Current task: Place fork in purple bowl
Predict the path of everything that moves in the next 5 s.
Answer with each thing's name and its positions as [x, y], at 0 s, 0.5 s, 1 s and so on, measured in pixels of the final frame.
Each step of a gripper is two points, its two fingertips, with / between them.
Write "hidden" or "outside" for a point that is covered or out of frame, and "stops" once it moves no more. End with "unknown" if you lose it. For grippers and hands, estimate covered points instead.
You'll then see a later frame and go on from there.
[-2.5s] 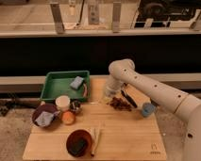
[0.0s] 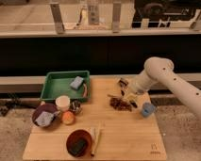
metal fork: [121, 98] [106, 99] [79, 104] [54, 110] [41, 113] [28, 116] [29, 115] [30, 114] [31, 113] [32, 111] [33, 110]
robot gripper: [125, 99]/[128, 101] [111, 98]/[113, 100] [84, 102]/[86, 104] [58, 107]/[61, 109] [45, 109]/[48, 111] [32, 111]/[35, 113] [33, 110]/[35, 112] [33, 109]/[36, 111] [34, 108]/[37, 110] [35, 107]/[37, 109] [35, 106]/[38, 108]

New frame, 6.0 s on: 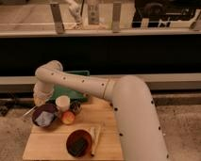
metal fork: [34, 108] [35, 108] [38, 110] [45, 117] stops
robot gripper: [37, 104]/[39, 106] [38, 104]/[41, 106] [39, 104]/[41, 106] [30, 96]/[48, 112] [29, 95]/[48, 112] stops

